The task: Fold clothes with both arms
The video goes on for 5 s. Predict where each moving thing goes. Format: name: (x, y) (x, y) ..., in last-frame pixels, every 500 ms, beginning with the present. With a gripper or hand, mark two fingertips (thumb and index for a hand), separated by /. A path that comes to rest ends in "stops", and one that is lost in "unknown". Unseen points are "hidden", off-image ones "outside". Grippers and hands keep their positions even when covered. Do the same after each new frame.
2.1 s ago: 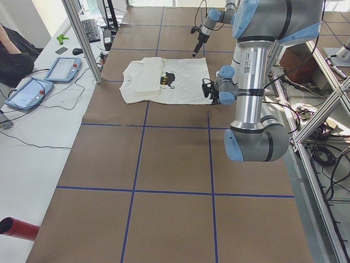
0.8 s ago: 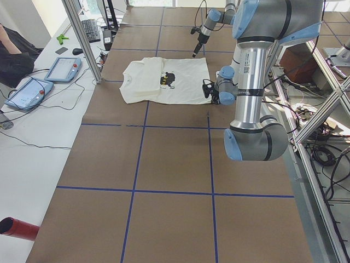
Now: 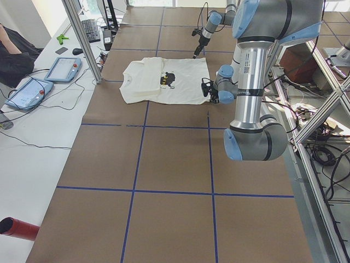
robot's left gripper: (210, 101)/(210, 101) (209, 98)/(209, 98) (210, 95)/(210, 95) (210, 94)/(210, 94) (210, 94)/(210, 94) (211, 94)/(211, 94) (212, 88)/(212, 88) (220, 70)/(220, 70) (202, 68)/(202, 67) (176, 72)/(176, 71) (156, 82)/(156, 82)
robot's right gripper: (194, 59)/(197, 55) (199, 61)/(202, 57) (201, 60)/(203, 56) (202, 60)/(205, 56) (203, 61)/(205, 58) (203, 59)/(204, 59) (204, 55)/(204, 55) (208, 36)/(208, 36) (199, 34)/(199, 34) (175, 36)/(175, 36) (156, 42)/(156, 42)

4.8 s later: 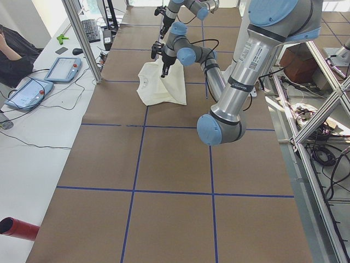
robot's left gripper: (163, 77)/(163, 77) (146, 92)/(146, 91) (142, 100)/(142, 100) (142, 101)/(142, 101) (141, 101)/(143, 97) (155, 98)/(158, 87) (174, 101)/(175, 90) (177, 104)/(178, 96) (180, 105)/(181, 98) (181, 105)/(182, 99) (180, 103)/(180, 102)
robot's right gripper: (162, 39)/(162, 39) (146, 52)/(146, 52) (143, 58)/(143, 57) (143, 58)/(143, 57) (143, 58)/(144, 55) (145, 54)/(147, 47) stops

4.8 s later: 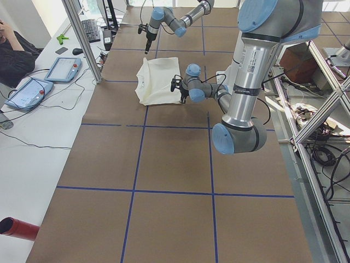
cream T-shirt with black print: (159, 82) (155, 86) (152, 91) (144, 95) (141, 98) stops
human hand: (1, 28)/(1, 21) (2, 27)/(2, 21) (3, 27)/(3, 21) (3, 27)/(4, 21) (9, 27)/(12, 23) (18, 27)/(24, 26) (29, 33)/(35, 33) (41, 41)/(47, 42) (51, 48)/(56, 48) (53, 49)/(58, 48) (54, 50)/(60, 48)
robot's left gripper: (181, 103)/(181, 101) (175, 106)/(175, 106) (147, 115)/(147, 114) (120, 116)/(120, 116) (109, 117)/(110, 116) (112, 114)/(118, 106) (114, 113)/(121, 104) stops
robot's right gripper: (146, 54)/(148, 47) (147, 54)/(149, 47) (147, 54)/(149, 48) (147, 54)/(148, 47) (146, 54)/(148, 48) (143, 64)/(147, 59) (144, 76)/(148, 71) (147, 80)/(150, 76) (148, 81)/(150, 78) stops

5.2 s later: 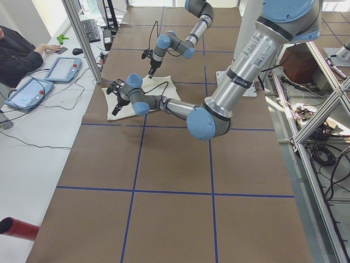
cream T-shirt with black print: (141, 98) (147, 91) (154, 85) (157, 82) stops
black phone: (61, 50) (61, 50) (61, 50) (62, 51) (64, 50) (69, 48) (72, 46) (74, 45) stops
human hand: (55, 51)/(61, 48) (55, 51)/(60, 48) (55, 51)/(59, 48) (55, 52)/(58, 48) (57, 52)/(60, 49) (58, 52)/(61, 48) (60, 52)/(64, 48) (62, 52)/(66, 49) (64, 52)/(69, 48) (66, 52)/(71, 47) (67, 52)/(72, 47)
robot's left gripper: (114, 114)/(122, 105) (115, 114)/(122, 105) (115, 114)/(122, 104) (116, 114)/(122, 104) (116, 114)/(122, 104) (116, 114)/(123, 104) (116, 114)/(123, 104) (116, 114)/(123, 104) (118, 113)/(125, 104) (119, 113)/(125, 103) (122, 109)/(128, 99)
robot's right gripper: (151, 78)/(151, 77) (164, 69)/(164, 69) (170, 67)/(171, 65) (178, 67)/(177, 60) (189, 71)/(186, 62) (188, 70)/(186, 67) (187, 69)/(187, 69) (185, 67)/(185, 67) (187, 64)/(187, 64) (190, 65)/(189, 64) (183, 64)/(183, 58)

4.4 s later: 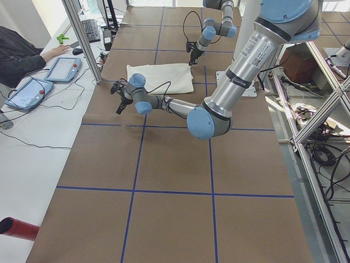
robot's left gripper: (118, 113)/(125, 103) (120, 110)/(126, 100) (140, 98)/(144, 86) (175, 87)/(175, 75) (186, 90)/(184, 82) (191, 93)/(188, 85) (193, 93)/(190, 86) (191, 89)/(191, 88) stops
robot's right gripper: (190, 65)/(190, 64) (184, 64)/(184, 58) (180, 60)/(181, 57) (176, 57)/(179, 55) (175, 56)/(179, 55) (175, 56)/(179, 55) (175, 57)/(178, 55) (174, 57)/(177, 56) (174, 58)/(179, 57) (180, 64)/(185, 62) (183, 69)/(188, 66)

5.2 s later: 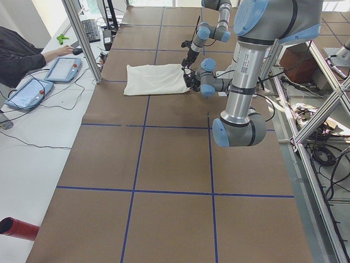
cream T-shirt with black print: (159, 79) (159, 79) (159, 79) (159, 79) (158, 79) (158, 79) (158, 79) (161, 78) (169, 78) (172, 78) (170, 80)
robot's left gripper: (191, 88)/(190, 88) (191, 88)/(191, 88) (191, 88)/(191, 88) (191, 88)/(190, 88) (191, 88)/(190, 88) (191, 88)/(191, 88) (191, 88)/(190, 87) (191, 77)/(191, 77) (200, 62)/(199, 62) (190, 63)/(189, 63) (165, 75)/(165, 75)
robot's right gripper: (182, 70)/(188, 67) (182, 70)/(187, 68) (182, 71)/(185, 70) (182, 71)/(185, 70) (182, 71)/(184, 70) (182, 70)/(182, 70) (182, 70)/(182, 70) (183, 63)/(183, 63) (192, 52)/(192, 52) (190, 52)/(190, 52) (174, 60)/(175, 59)

